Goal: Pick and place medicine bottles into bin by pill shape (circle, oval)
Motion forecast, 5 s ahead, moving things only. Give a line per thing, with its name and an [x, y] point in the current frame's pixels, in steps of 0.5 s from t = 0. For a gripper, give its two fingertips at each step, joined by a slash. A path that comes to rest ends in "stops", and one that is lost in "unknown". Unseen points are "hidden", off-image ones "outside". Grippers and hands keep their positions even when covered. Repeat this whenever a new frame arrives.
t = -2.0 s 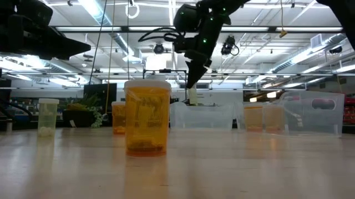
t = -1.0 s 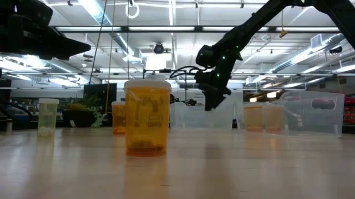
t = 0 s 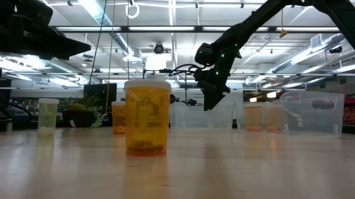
orange pill bottle: [147, 118] [147, 118] [147, 118] [147, 118] [147, 118] [147, 118] [147, 118] [147, 118] [147, 118] [151, 118] [154, 117]
robot's right gripper: [205, 111]/[209, 110] [194, 98]/[198, 98] [175, 87]/[178, 88] [155, 63]/[156, 67] [145, 47]/[147, 55] [129, 36]/[132, 48] outside/[128, 10] [93, 29]/[99, 42] [106, 46]/[105, 59] [121, 72]/[117, 81] [148, 102]/[140, 105]

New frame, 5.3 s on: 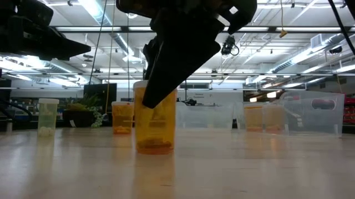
orange pill bottle: [155, 117] [185, 90] [235, 80] [272, 80] [294, 101] [299, 111] [300, 118] stops
robot's right gripper: [149, 101]/[144, 104] [181, 81]/[174, 85] [230, 74]/[226, 77] [269, 71]/[268, 74] [290, 100]/[290, 100] [290, 103]/[292, 104] [292, 104]/[294, 105] [282, 91]/[285, 94] [264, 87]/[267, 91] [231, 76]/[234, 79] [191, 71]/[194, 74]

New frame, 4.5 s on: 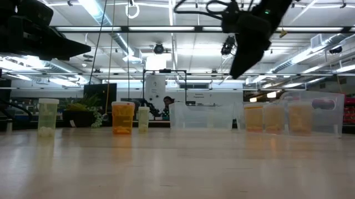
orange pill bottle: [123, 118] [123, 118] [123, 118] [123, 118] [123, 118] [123, 118] [123, 118] [126, 116] [143, 105] [159, 95] [176, 84]
robot's right gripper: [231, 76]/[234, 79] [191, 71]/[194, 74] [165, 75]/[169, 79] [127, 76]/[133, 80] [110, 76]/[117, 79] [104, 82]/[112, 85] [110, 102]/[116, 102] [119, 109]/[123, 108] [126, 110]/[130, 109] [151, 86]/[154, 87] [175, 85]/[176, 85]

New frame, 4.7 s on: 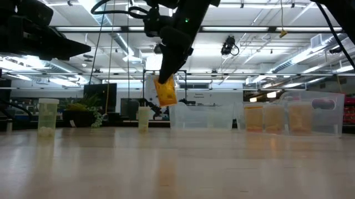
orange pill bottle: [165, 91] [183, 80] [202, 69] [220, 57] [241, 72] [262, 87] [279, 100] [277, 108] [276, 116] stops
robot's right gripper: [161, 82]/[164, 83] [186, 88]/[187, 87] [208, 88]/[206, 86] [215, 53]/[216, 53] [232, 35]/[234, 35] [265, 68]/[266, 69] [274, 96]/[276, 97] [267, 109]/[271, 110] [269, 110]/[273, 111] [269, 100]/[273, 102] [249, 73]/[254, 79]

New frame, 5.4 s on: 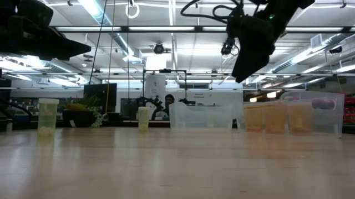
pale green pill bottle: [144, 119] [144, 119] [144, 119] [144, 119] [144, 119] [144, 119] [144, 119] [148, 113] [155, 92] [170, 87] [189, 100]
robot's right gripper: [233, 77]/[237, 83] [194, 79]/[198, 83] [168, 83]/[173, 86] [145, 94]/[150, 96] [134, 100]/[137, 102] [134, 108]/[136, 108] [142, 112]/[144, 112] [146, 107]/[147, 107] [154, 87]/[155, 88] [172, 69]/[175, 69] [186, 95]/[190, 95]

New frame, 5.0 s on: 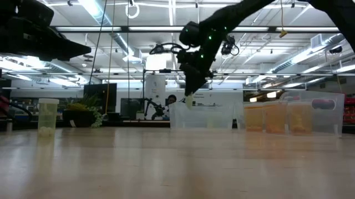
pale green pill bottle: [189, 100] [192, 117] stops
robot's left gripper: [90, 51]/[89, 50] [90, 51]/[89, 50] [90, 51]/[89, 50] [90, 51]/[89, 50] [90, 51]/[89, 50] [90, 50]/[89, 50] [90, 51]/[89, 50] [90, 51]/[89, 50] [87, 49]/[87, 48] [79, 75]/[76, 73] [62, 80]/[54, 76]
robot's right gripper: [186, 95]/[190, 95] [187, 111]/[190, 111] [185, 111]/[188, 111] [185, 111]/[189, 111] [185, 107]/[190, 107] [177, 89]/[182, 90] [162, 73]/[166, 76] [157, 66]/[161, 70] [163, 70]/[166, 75] [187, 82]/[189, 84] [198, 83]/[199, 82]

